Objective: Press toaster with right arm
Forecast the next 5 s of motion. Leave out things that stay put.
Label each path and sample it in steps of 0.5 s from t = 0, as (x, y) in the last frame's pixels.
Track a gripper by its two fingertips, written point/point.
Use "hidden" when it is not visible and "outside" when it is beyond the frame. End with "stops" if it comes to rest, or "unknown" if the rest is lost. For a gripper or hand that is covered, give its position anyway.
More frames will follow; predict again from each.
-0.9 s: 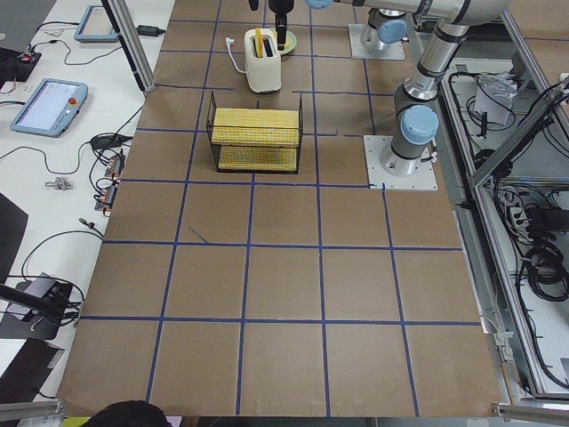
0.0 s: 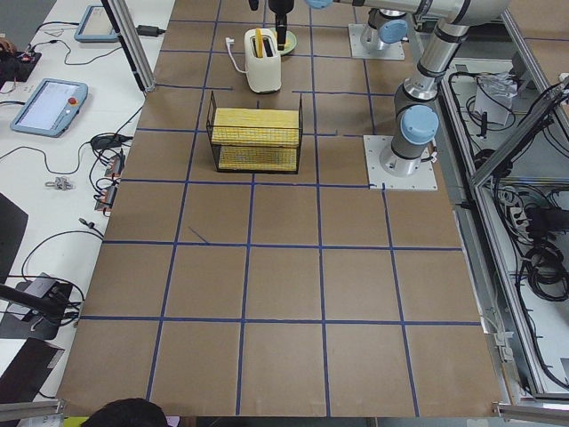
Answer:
left gripper: (252, 11)/(256, 11) (252, 11)/(256, 11) (252, 11)/(256, 11) (252, 11)/(256, 11) (252, 11)/(256, 11) (253, 16)/(256, 16) (253, 23)/(255, 23) (255, 28)/(257, 28) (255, 33)/(258, 33) (255, 38)/(258, 38) (255, 40)/(258, 40)

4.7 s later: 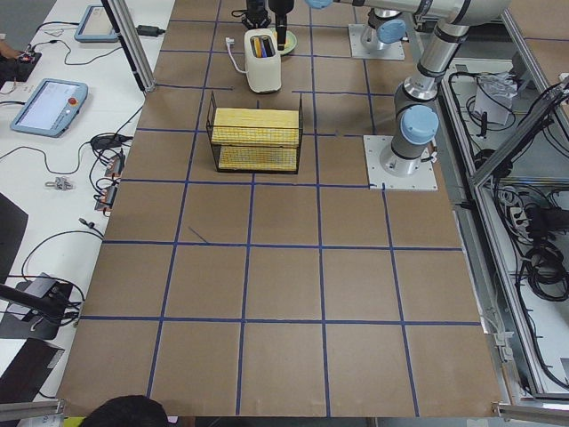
left gripper: (255, 40)/(258, 40) (255, 40)/(258, 40) (255, 41)/(258, 41) (255, 33)/(257, 33) (254, 21)/(256, 21) (253, 16)/(256, 16) (253, 12)/(256, 12) stops

